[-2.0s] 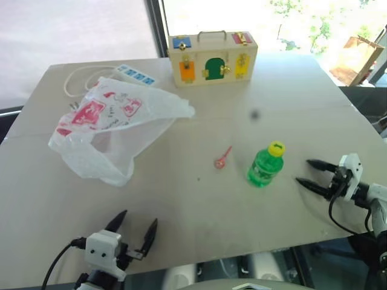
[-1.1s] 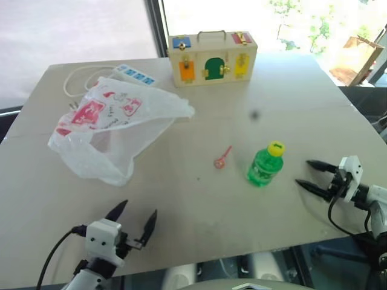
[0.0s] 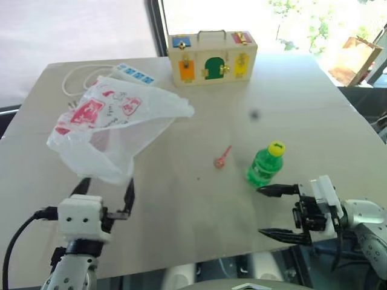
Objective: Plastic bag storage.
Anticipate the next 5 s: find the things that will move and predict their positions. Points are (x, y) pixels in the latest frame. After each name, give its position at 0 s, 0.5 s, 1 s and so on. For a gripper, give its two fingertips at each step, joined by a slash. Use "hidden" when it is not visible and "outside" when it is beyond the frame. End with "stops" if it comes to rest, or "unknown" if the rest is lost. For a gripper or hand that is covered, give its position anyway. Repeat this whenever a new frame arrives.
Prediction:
white plastic bag with red print: (115, 126) (116, 123) (117, 123) (119, 122) (124, 121) (139, 127) (156, 135) (151, 135) (151, 137) (154, 140) (154, 134)
green bottle with yellow cap: (266, 165) (269, 166) (269, 165) (268, 163) (263, 156) (236, 137) (204, 131) (200, 115) (201, 137) (197, 143) (198, 98)
red lollipop: (222, 159) (224, 159) (224, 159) (224, 159) (223, 159) (220, 159) (221, 158) (218, 158) (217, 159) (215, 159) (213, 158)
left gripper: (90, 176)/(132, 178) (93, 162)/(133, 159) (96, 164)/(112, 162) (110, 163)/(113, 162) (136, 158)/(140, 157) (177, 159)/(180, 159) (197, 170)/(200, 170) (192, 167)/(195, 168) (190, 163)/(192, 163) (197, 167)/(200, 168) (197, 169)/(200, 169)
right gripper: (258, 230)/(256, 190) (252, 222)/(252, 182) (254, 217)/(254, 179) (267, 205)/(271, 176) (253, 176)/(265, 157) (221, 141)/(233, 135) (191, 127)/(195, 133) (195, 101)/(191, 117) (189, 130)/(191, 141) (183, 138)/(186, 149) (192, 85)/(187, 101)

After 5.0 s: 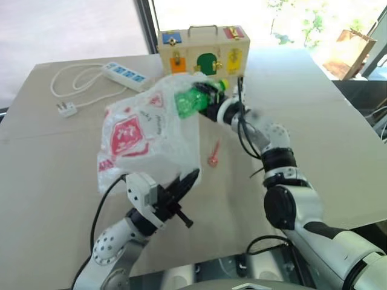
white plastic bag with red print: (154, 134) (146, 140) (144, 138) (136, 140) (129, 141) (124, 151) (126, 158) (122, 159) stops
green bottle with yellow cap: (198, 98) (188, 86) (206, 138) (198, 133) (191, 127) (180, 133) (164, 152) (158, 146) (156, 145) (158, 152) (157, 152)
left gripper: (197, 169)/(200, 169) (191, 151)/(193, 152) (185, 146)/(187, 147) (168, 146)/(171, 148) (151, 147)/(154, 148) (155, 169)/(158, 170) (164, 191)/(167, 192) (164, 195)/(167, 196) (163, 193)/(166, 195) (161, 193)/(164, 194) (159, 192)/(162, 193)
right gripper: (192, 85)/(187, 101) (183, 69)/(180, 89) (195, 131)/(197, 141) (188, 125)/(190, 135) (180, 118)/(183, 129) (173, 125)/(179, 137) (169, 144)/(182, 158) (187, 125)/(199, 104) (175, 132)/(186, 115) (185, 125)/(187, 123) (186, 136)/(194, 120)

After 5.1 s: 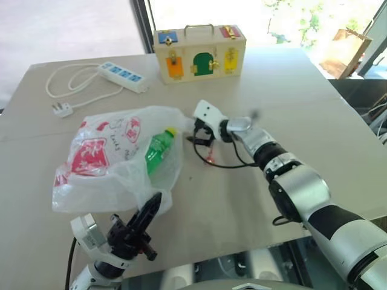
white plastic bag with red print: (121, 159) (122, 159) (122, 159) (122, 158) (123, 157) (128, 141) (122, 146) (128, 150) stops
green bottle with yellow cap: (157, 152) (157, 152) (158, 151) (158, 151) (159, 151) (153, 144) (140, 142) (140, 152) stops
red lollipop: (211, 158) (211, 158) (211, 158) (211, 158) (211, 158) (212, 158) (211, 158) (212, 158) (208, 156) (194, 150) (170, 154)
left gripper: (158, 192)/(161, 193) (158, 194)/(161, 195) (158, 194)/(161, 195) (159, 194)/(162, 196) (159, 195)/(162, 196) (148, 163)/(150, 164) (141, 150)/(143, 152) (134, 181)/(137, 183) (135, 182)/(137, 183) (136, 182)/(138, 183) (137, 184)/(139, 185)
right gripper: (186, 138)/(195, 120) (187, 124)/(189, 121) (186, 121)/(188, 119) (185, 119)/(187, 116) (184, 117)/(186, 114) (212, 78)/(213, 76) (237, 88)/(241, 84) (204, 156)/(219, 140) (202, 166)/(212, 149) (191, 162)/(198, 150) (162, 156)/(174, 140)

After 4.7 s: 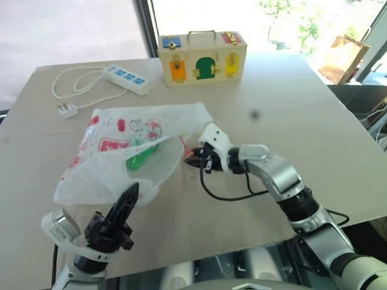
white plastic bag with red print: (128, 150) (129, 150) (124, 153) (124, 152) (134, 133) (152, 101) (171, 70) (191, 66) (202, 70) (200, 71) (200, 71)
green bottle with yellow cap: (140, 152) (145, 152) (140, 154) (141, 154) (153, 149) (172, 141) (191, 132) (216, 122) (233, 117) stops
red lollipop: (186, 149) (160, 158) (157, 158) (158, 158) hidden hidden hidden hidden hidden hidden hidden
left gripper: (137, 182)/(139, 184) (137, 185)/(140, 186) (138, 186)/(140, 187) (137, 187)/(140, 188) (118, 147)/(121, 148) (86, 80)/(89, 81) (55, 13)/(58, 13) (80, 10)/(84, 11) (117, 69)/(124, 71) (135, 155)/(153, 162) (134, 177)/(160, 185)
right gripper: (184, 161)/(190, 150) (148, 153)/(163, 134) (206, 144)/(217, 124) (183, 122)/(198, 107) (192, 93)/(205, 82) (222, 59)/(231, 52) (253, 25)/(256, 22) (271, 11)/(273, 9) (275, 60)/(277, 55) (274, 143)/(280, 131) (272, 167)/(285, 150)

